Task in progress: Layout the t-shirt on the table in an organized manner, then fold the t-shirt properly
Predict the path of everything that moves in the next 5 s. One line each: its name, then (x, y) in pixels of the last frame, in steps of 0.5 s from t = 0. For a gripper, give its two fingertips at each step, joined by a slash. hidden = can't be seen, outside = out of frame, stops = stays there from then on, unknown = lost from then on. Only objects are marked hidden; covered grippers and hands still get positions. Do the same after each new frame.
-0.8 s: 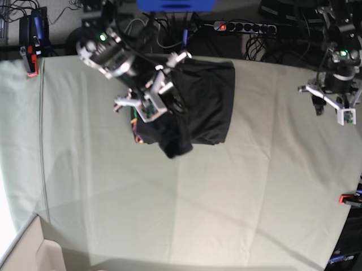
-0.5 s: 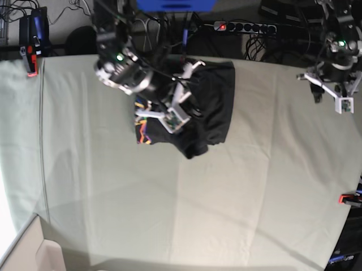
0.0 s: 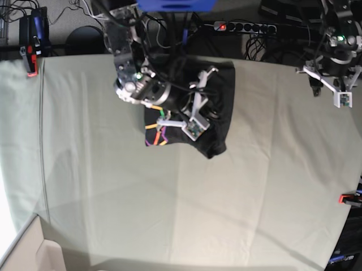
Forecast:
robot's left gripper: (333, 93)/(316, 93) (334, 99)/(318, 99) (333, 99)/(317, 100) (263, 130)/(245, 131) (238, 136)/(221, 137) (225, 137)/(224, 137) (226, 157)/(225, 157) (234, 149)/(215, 151) (249, 130)/(223, 135) (229, 105)/(205, 109) (223, 106)/(207, 108)
robot's right gripper: (215, 113)/(212, 116) (237, 102)/(225, 118) (190, 119)/(174, 131) (171, 103)/(156, 115) (156, 105)/(140, 116) (156, 108)/(141, 120) (156, 112)/(140, 123) (156, 112)/(140, 123) (142, 115)/(125, 125) (140, 114)/(124, 124) (140, 110)/(123, 120)

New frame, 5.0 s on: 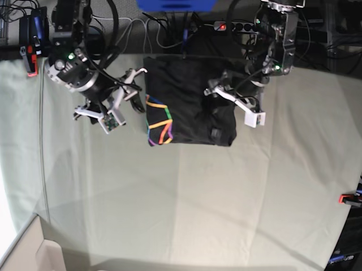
black t-shirt with colorful lines: (190, 101) (188, 113) (158, 123) (155, 126) (153, 128) stops
robot's left gripper: (223, 106)/(207, 108) (213, 127)/(209, 127) (162, 151)/(160, 147) (148, 148)/(147, 143) (160, 188)/(147, 165) (289, 184)/(263, 179) (359, 98)/(338, 104) outside/(342, 87) (359, 74)/(340, 80) (331, 56)/(331, 56) (253, 19)/(253, 19)
robot's right gripper: (140, 110)/(123, 120) (95, 115)/(78, 121) (72, 111)/(55, 114) (70, 104)/(53, 107) (74, 104)/(57, 106) (92, 121)/(91, 122) (145, 112)/(145, 112) (143, 90)/(142, 90) (121, 97)/(120, 98) (90, 41)/(89, 41) (119, 6)/(118, 6)

